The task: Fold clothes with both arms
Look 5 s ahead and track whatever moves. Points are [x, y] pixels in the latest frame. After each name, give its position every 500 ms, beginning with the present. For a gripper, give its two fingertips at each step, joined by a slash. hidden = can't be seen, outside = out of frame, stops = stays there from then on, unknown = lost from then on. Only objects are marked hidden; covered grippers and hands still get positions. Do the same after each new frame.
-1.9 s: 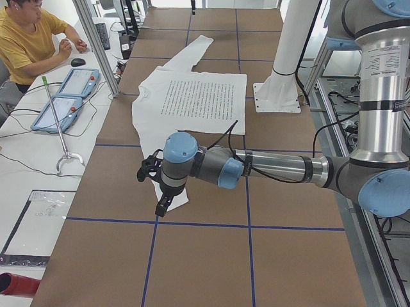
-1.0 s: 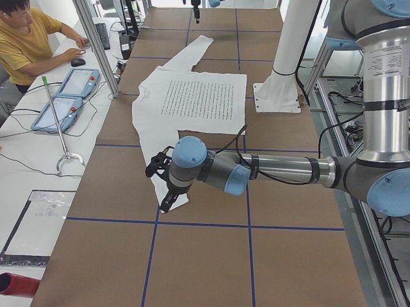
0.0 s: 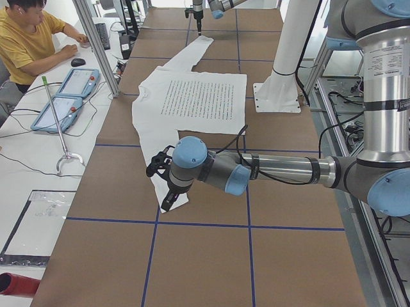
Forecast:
robot's left gripper: [168, 206]/[181, 186] [168, 206]/[181, 186] [168, 204]/[180, 185] [168, 204]/[180, 184] [167, 201]/[180, 182] [167, 197]/[180, 178] [165, 195]/[180, 176] [166, 195]/[181, 177] [166, 195]/[181, 176] [166, 196]/[181, 177] [168, 202]/[181, 183]
robot's right gripper: [201, 36]/[201, 32] [200, 39]/[201, 35] [202, 38]/[202, 37] [203, 37]/[203, 37] [191, 40]/[191, 40] [172, 51]/[172, 51] [160, 71]/[160, 71] [165, 94]/[166, 94] [166, 98]/[166, 97] stops

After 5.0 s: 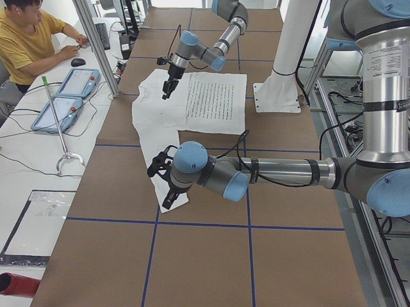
white long-sleeved shirt: [183, 116] [183, 116] [183, 116] [183, 116] [183, 116] [183, 116] [183, 116] [183, 116] [183, 115] [185, 111] [186, 107]
robot's left gripper: [168, 202]/[181, 183] [174, 200]/[185, 181] [162, 208]/[170, 189] [161, 211]/[167, 195] [167, 213]/[172, 199] [167, 216]/[172, 204] [166, 215]/[171, 204] [166, 212]/[169, 205] [164, 190]/[164, 190] [164, 144]/[164, 144] [177, 102]/[177, 101]
robot's right gripper: [164, 99]/[167, 99] [160, 91]/[167, 90] [163, 66]/[171, 67] [168, 54]/[175, 56] [168, 54]/[176, 55] [169, 53]/[176, 55] [169, 53]/[176, 54] [170, 52]/[177, 54] [171, 51]/[178, 52] [173, 45]/[180, 45] [177, 40]/[182, 39]

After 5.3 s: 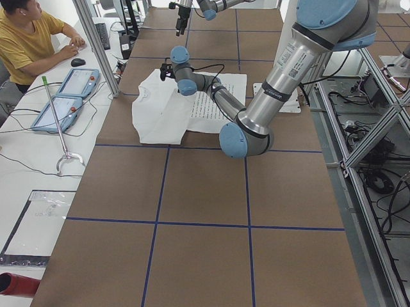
robot's left gripper: [182, 90]/[182, 90] [182, 76]/[182, 76] [185, 67]/[185, 67] [187, 65]/[187, 65] [188, 67]/[189, 64] [189, 70]/[190, 58] [186, 82]/[188, 70] [185, 93]/[187, 81] [184, 98]/[187, 85] [186, 98]/[188, 85] [188, 100]/[190, 87]
robot's right gripper: [179, 37]/[183, 36] [181, 34]/[185, 32] [181, 31]/[185, 30] [182, 29]/[185, 29] [181, 29]/[185, 28] [183, 32]/[187, 31] [193, 45]/[198, 45] [214, 62]/[219, 58] [233, 74]/[238, 69] [242, 79]/[247, 73] [242, 79]/[247, 74]

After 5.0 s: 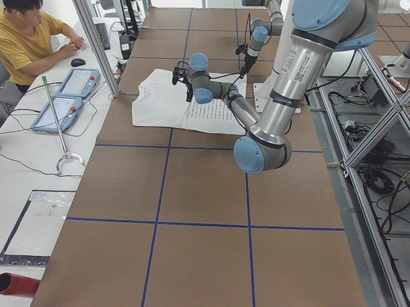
robot's left gripper: [188, 100]/[190, 87] [188, 100]/[190, 87] [188, 100]/[191, 87] [188, 100]/[191, 87] [188, 100]/[191, 87] [188, 100]/[191, 87] [188, 100]/[191, 87] [188, 100]/[190, 87] [188, 100]/[191, 87] [194, 105]/[194, 92] [212, 111]/[211, 99]

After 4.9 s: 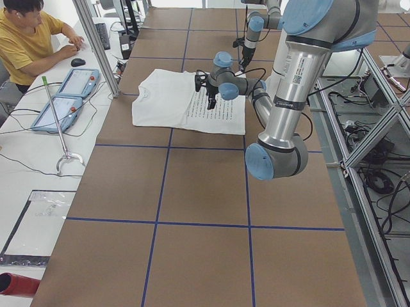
white long-sleeved shirt: [190, 101] [190, 101] [190, 101] [190, 101] [190, 101] [190, 101] [192, 101] [197, 100] [202, 100] [199, 100] [194, 100]
robot's left gripper: [208, 109]/[207, 96] [229, 124]/[225, 112] [238, 129]/[233, 118] [242, 133]/[237, 123] [243, 135]/[240, 126] [245, 135]/[241, 129] [245, 132]/[244, 131] [250, 122]/[250, 122] [263, 111]/[263, 111] [261, 105]/[261, 105] [241, 101]/[241, 101]
robot's right gripper: [243, 73]/[243, 73] [243, 73]/[243, 73] [243, 73]/[243, 73] [243, 73]/[243, 73] [243, 73]/[243, 73] [243, 73]/[243, 73] [243, 73]/[243, 73] [243, 71]/[243, 71] [248, 67]/[248, 67] [249, 61]/[249, 61] [241, 58]/[241, 58]

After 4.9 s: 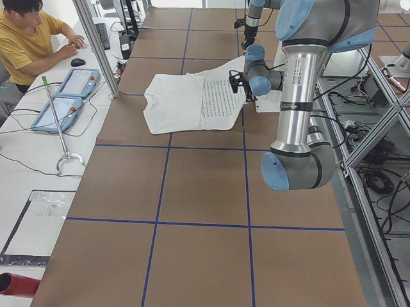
white long-sleeved shirt: [195, 100] [189, 101] [183, 102] [179, 102] [176, 103] [175, 103] stops
robot's left gripper: [247, 101]/[247, 101] [216, 102]/[216, 102] [190, 104]/[190, 103] [175, 110]/[175, 110] [163, 123]/[163, 123] [159, 125]/[159, 125] [155, 123]/[155, 123] [150, 125]/[150, 125] [150, 127]/[150, 123] stops
robot's right gripper: [246, 57]/[246, 57] [218, 60]/[218, 60] [190, 57]/[190, 57] [169, 60]/[169, 60] [158, 65]/[158, 65] [156, 67]/[156, 67] [156, 63]/[156, 63] [156, 63]/[156, 63] [155, 64]/[157, 63] [163, 57]/[169, 55] [184, 64]/[191, 62]

